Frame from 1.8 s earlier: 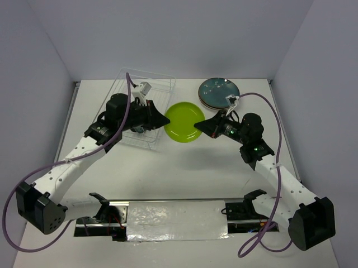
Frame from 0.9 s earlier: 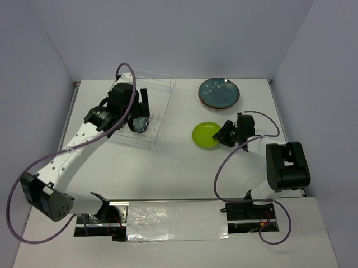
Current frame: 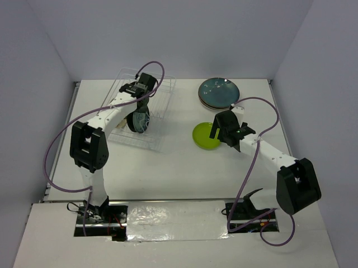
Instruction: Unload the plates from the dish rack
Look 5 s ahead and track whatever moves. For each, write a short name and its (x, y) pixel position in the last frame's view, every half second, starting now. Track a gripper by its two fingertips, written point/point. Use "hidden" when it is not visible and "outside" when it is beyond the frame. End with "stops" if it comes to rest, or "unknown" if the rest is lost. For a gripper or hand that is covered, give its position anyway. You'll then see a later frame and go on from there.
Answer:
small blue patterned plate: (140, 119) (140, 118) (155, 107) (173, 112) (192, 118) (203, 129) (207, 130) (206, 132) stops
robot's left gripper: (134, 111)/(138, 111) (133, 111)/(134, 112) (139, 101)/(140, 101) (165, 116)/(166, 117) (146, 114)/(163, 114) (125, 114)/(145, 113) (123, 113)/(144, 113) (123, 108)/(144, 108) (120, 108)/(140, 107) (126, 106)/(138, 106) (129, 110)/(129, 110)
robot's right gripper: (216, 134)/(234, 139) (215, 134)/(233, 138) (196, 127)/(211, 129) (186, 127)/(193, 125) (201, 122)/(202, 122) (210, 134)/(211, 135) (211, 133)/(215, 135) (208, 132)/(224, 136) (208, 135)/(225, 138) (203, 131)/(220, 133) (203, 131)/(220, 132)

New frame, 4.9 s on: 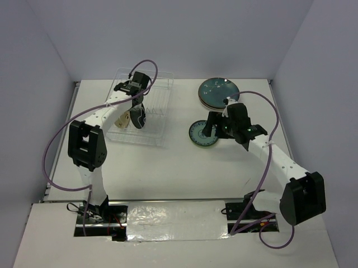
black plate: (138, 115) (137, 105) (144, 99) (166, 111) (181, 117) (196, 124) (205, 132) stops
robot's left gripper: (130, 110)/(130, 110) (128, 104)/(128, 104) (130, 97)/(130, 97) (159, 114)/(159, 114) (153, 115)/(166, 117) (113, 105)/(134, 103) (107, 107)/(128, 106) (103, 98)/(123, 96) (105, 97)/(119, 96) (110, 105)/(112, 105) (109, 107)/(110, 107)
robot's right gripper: (203, 132)/(219, 133) (205, 130)/(222, 131) (195, 129)/(208, 127) (189, 123)/(194, 120) (193, 120)/(193, 120) (215, 129)/(215, 129) (211, 131)/(221, 138) (210, 132)/(226, 136) (203, 132)/(220, 133) (201, 134)/(217, 134) (201, 134)/(217, 134)

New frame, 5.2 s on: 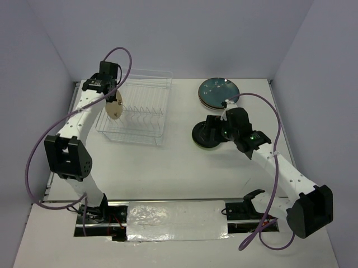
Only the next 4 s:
cream floral plate: (114, 104) (137, 93) (154, 114) (169, 130) (205, 127) (207, 133) stops
robot's left gripper: (105, 99)/(106, 99) (121, 93)/(122, 93) (148, 127)/(149, 127) (141, 123)/(154, 124) (111, 127)/(130, 126) (109, 133)/(128, 133) (104, 132)/(124, 131) (85, 135)/(106, 130) (82, 141)/(103, 135)
robot's right gripper: (200, 134)/(217, 134) (188, 132)/(199, 129) (181, 128)/(190, 126) (184, 129)/(184, 129) (219, 131)/(219, 131) (214, 132)/(226, 139) (212, 133)/(229, 136) (248, 124)/(270, 127) (250, 134)/(272, 136)

